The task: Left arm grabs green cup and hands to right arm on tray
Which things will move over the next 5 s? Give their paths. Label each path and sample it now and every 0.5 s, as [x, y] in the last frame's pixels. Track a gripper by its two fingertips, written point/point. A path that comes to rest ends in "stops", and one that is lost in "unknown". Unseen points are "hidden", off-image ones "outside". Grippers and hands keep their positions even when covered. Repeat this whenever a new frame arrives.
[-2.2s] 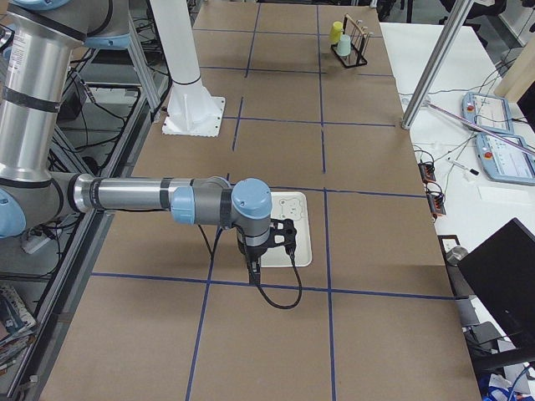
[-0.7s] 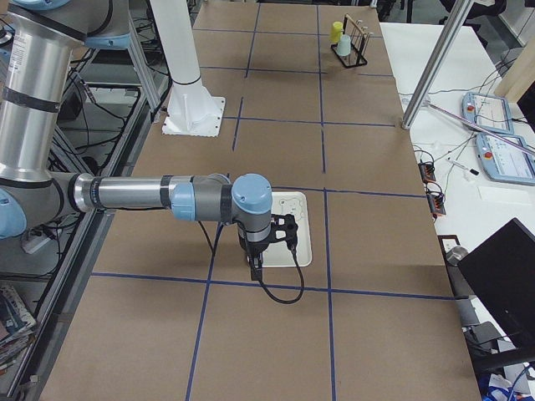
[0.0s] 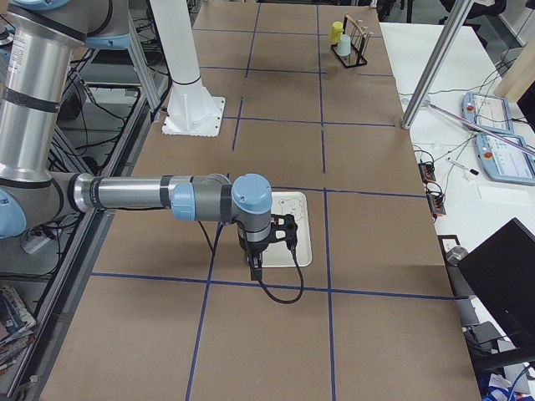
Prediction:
robot's left gripper: outside/[318, 6] [322, 19]/[325, 26] [332, 30]/[335, 39] [337, 30]/[342, 40] [342, 34]/[346, 43] [340, 39]/[344, 48] stops

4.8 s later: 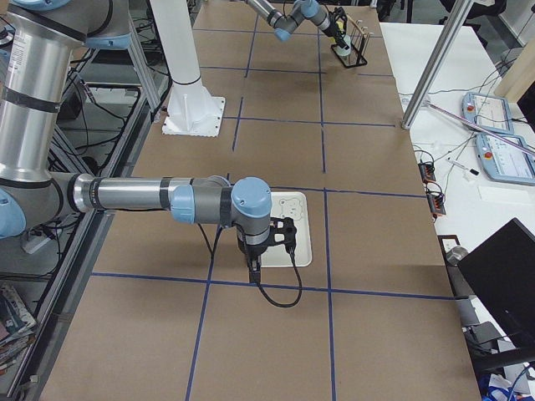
pale green cup: [344, 45] [346, 41] [348, 37] [349, 32] [346, 24] [340, 30] [332, 46] [321, 58] [305, 62] [290, 64] [284, 63]
robot's left gripper: [341, 42]/[345, 51] [343, 43]/[346, 51] [345, 40]/[348, 46] [347, 29]/[349, 36] [342, 20]/[345, 26] [340, 22]/[344, 25] [331, 45]/[335, 44] [320, 62]/[325, 58] [304, 70]/[309, 62] [290, 68]/[294, 56] [282, 66]/[285, 53]
robot's right gripper: [253, 249]/[255, 277] [253, 248]/[255, 277] [253, 249]/[255, 277] [253, 249]/[255, 277] [254, 248]/[256, 277] [272, 229]/[277, 257] [289, 195]/[291, 222] [292, 150]/[293, 176] [287, 113]/[287, 139] [277, 79]/[276, 105] [263, 59]/[261, 82]

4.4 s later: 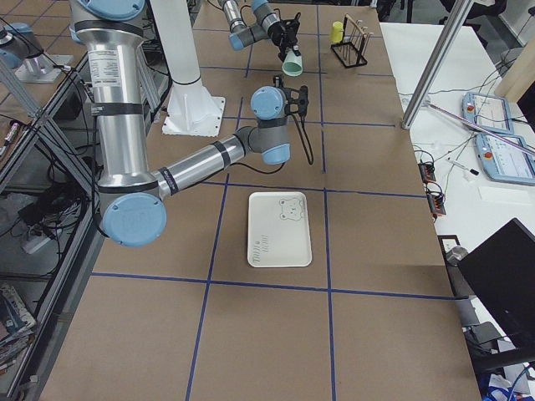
pale green cup: [292, 64] [285, 63] [279, 63] [272, 62] [268, 64] stops
robot's left gripper: [293, 69]/[297, 58] [284, 65]/[288, 52] [277, 68]/[280, 56] [272, 71]/[275, 59] [266, 74]/[270, 62] stops
robot's right gripper: [280, 86]/[279, 112] [265, 63]/[263, 86] [261, 51]/[259, 73] [264, 49]/[262, 70] [266, 50]/[263, 72] [267, 46]/[264, 68] [269, 46]/[265, 67] [269, 47]/[266, 65] [268, 52]/[267, 59] stops

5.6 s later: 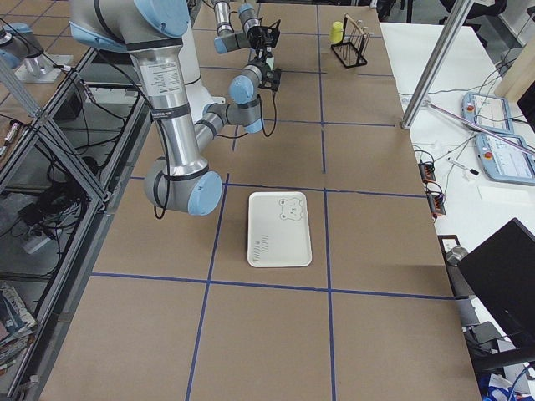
pale green cup: [266, 63] [266, 63] [266, 63] [265, 62] [264, 62] [263, 62] [262, 62] hidden hidden [295, 119] [291, 149]
robot's left gripper: [264, 72]/[268, 60] [264, 72]/[268, 60] [264, 72]/[268, 60] [262, 73]/[267, 57] [263, 72]/[268, 55] [281, 65]/[286, 48] [307, 57]/[313, 42] [321, 49]/[327, 43] [318, 22]/[320, 24] [308, 0]/[304, 8] outside
robot's right gripper: [265, 56]/[264, 62] [265, 55]/[264, 61] [264, 56]/[263, 60] [263, 57]/[263, 58] [262, 57]/[262, 58] [261, 57]/[261, 58] [261, 56]/[261, 57] [273, 67]/[273, 68] [290, 89]/[289, 90] [294, 111]/[294, 112] [291, 144]/[291, 145]

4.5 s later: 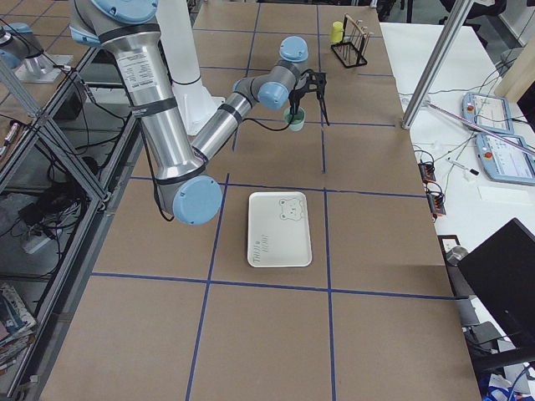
pale green cup: [295, 119] [290, 151] [285, 182] [281, 211] [279, 213] [277, 218] [276, 221] [276, 221] hidden hidden hidden
robot's left gripper: outside/[304, 7] outside outside outside outside outside outside outside outside outside outside
robot's right gripper: [294, 112]/[294, 113] [290, 146]/[291, 147] [280, 187]/[281, 188] [279, 201]/[279, 202] [278, 204]/[278, 205] [274, 210]/[275, 211] [275, 208]/[276, 214] [279, 189]/[282, 207] [279, 199]/[284, 221] [261, 231]/[266, 257] [257, 237]/[259, 264]

